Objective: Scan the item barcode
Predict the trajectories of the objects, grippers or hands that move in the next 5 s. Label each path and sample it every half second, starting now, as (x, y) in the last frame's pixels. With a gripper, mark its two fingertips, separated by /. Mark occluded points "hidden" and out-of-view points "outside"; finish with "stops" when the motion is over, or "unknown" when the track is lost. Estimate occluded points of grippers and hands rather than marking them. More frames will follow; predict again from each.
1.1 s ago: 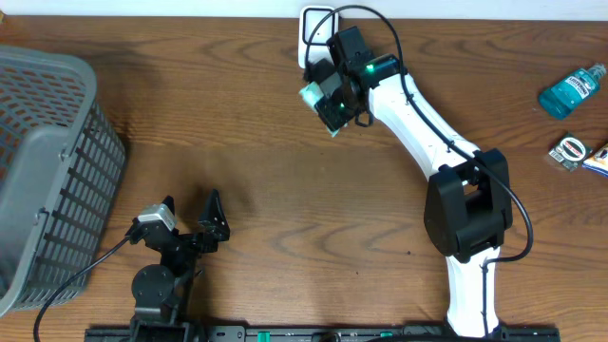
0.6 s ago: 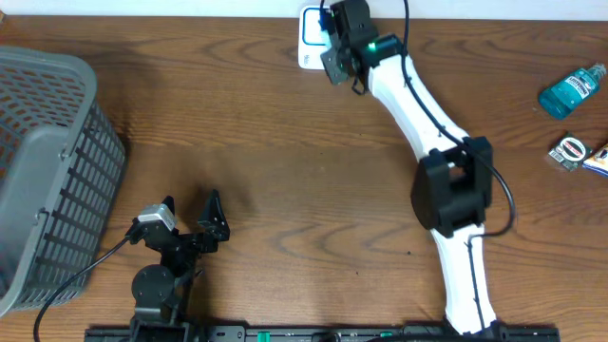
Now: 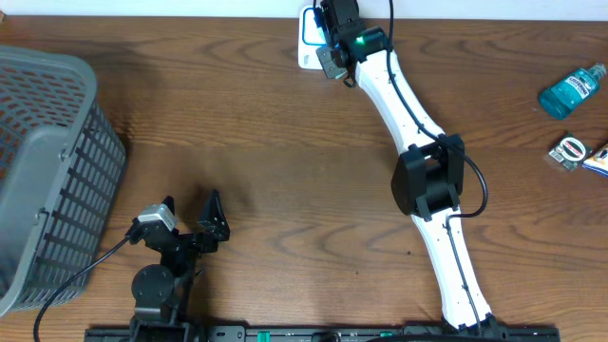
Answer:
mint green wipes packet: hidden (388, 61) (510, 102) (535, 121) stops
robot's right gripper: (339, 53)/(339, 53) (393, 58)/(393, 58) (512, 100)/(512, 100) (522, 86)/(570, 98) (528, 33)/(593, 48) (554, 93)/outside (564, 151)/outside (562, 198)/outside (488, 181)/(559, 180) (451, 185)/(506, 182) (441, 193)/(492, 192)

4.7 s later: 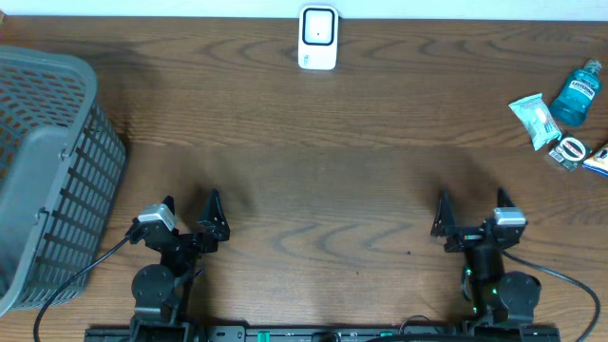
robot's left gripper: (171, 199)/(212, 191) (171, 199)/(212, 191) (167, 199)/(208, 190) (158, 199)/(204, 191) stops

